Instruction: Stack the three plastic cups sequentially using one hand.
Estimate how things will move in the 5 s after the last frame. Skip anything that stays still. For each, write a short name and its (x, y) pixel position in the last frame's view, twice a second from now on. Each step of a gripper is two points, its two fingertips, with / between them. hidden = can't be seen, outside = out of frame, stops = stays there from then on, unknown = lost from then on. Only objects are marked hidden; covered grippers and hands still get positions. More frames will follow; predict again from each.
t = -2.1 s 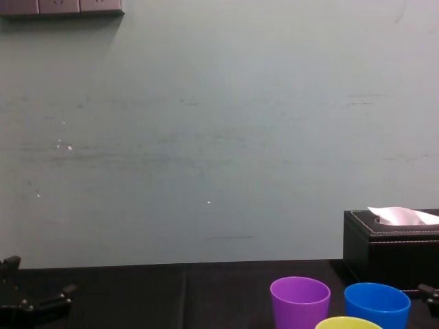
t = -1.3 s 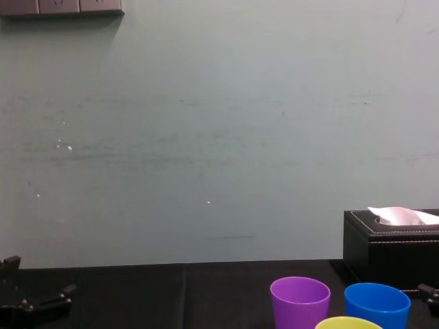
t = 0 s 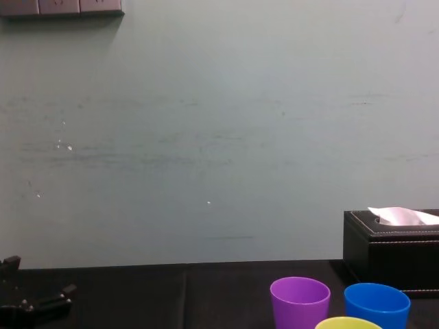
yellow plastic cup: (348, 326) (348, 326) (348, 326) (348, 326) (348, 326) (348, 326) (348, 326) (348, 326) (348, 326) (348, 323) (341, 299)

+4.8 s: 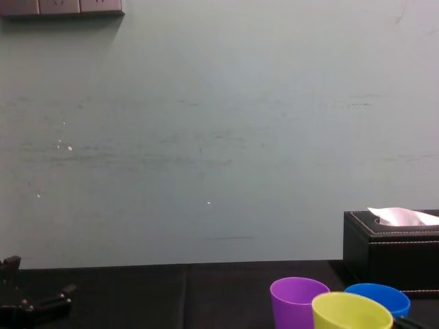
yellow plastic cup: (351, 318) (324, 269) (297, 225) (297, 241) (297, 254) (296, 265) (297, 277) (297, 288) (299, 306) stops
right gripper: (321, 328)/(379, 319) (297, 260)/(347, 245) (270, 214)/(317, 204) (270, 230)/(314, 219) (271, 244)/(313, 232) (271, 256)/(313, 243) (273, 270)/(314, 256) (271, 279)/(316, 263) (269, 273)/(324, 254) (293, 247)/(350, 231) (358, 258)/(414, 244)

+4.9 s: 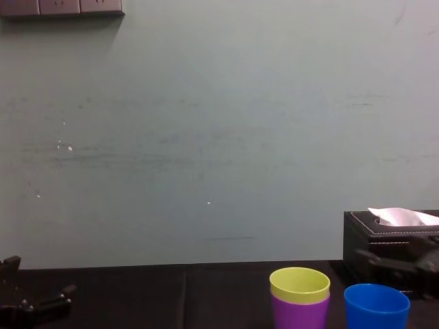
blue plastic cup: (377, 318) (377, 318) (376, 318) (375, 318) (375, 317) (373, 317) (373, 317) (371, 313) (369, 270) (334, 233) (312, 235)
right gripper: (358, 258)/(414, 244) outside outside outside (348, 328)/(409, 306) (340, 321)/(396, 298) (340, 321)/(396, 299) (345, 312)/(394, 294) (345, 256)/(392, 244) (310, 213)/(356, 204) (287, 217)/(332, 207)

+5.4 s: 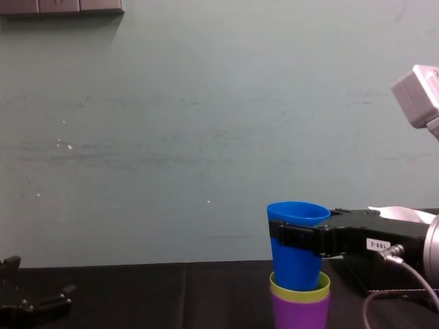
blue plastic cup: (298, 245) (298, 258) (298, 267) (298, 275) (299, 297) stops
right gripper: (272, 228)/(316, 217) (274, 243)/(316, 230) (273, 253)/(316, 239) (273, 263)/(316, 248) (274, 257)/(322, 241) (328, 240)/(383, 227) (356, 260)/(413, 246) (370, 283)/(428, 267) stops

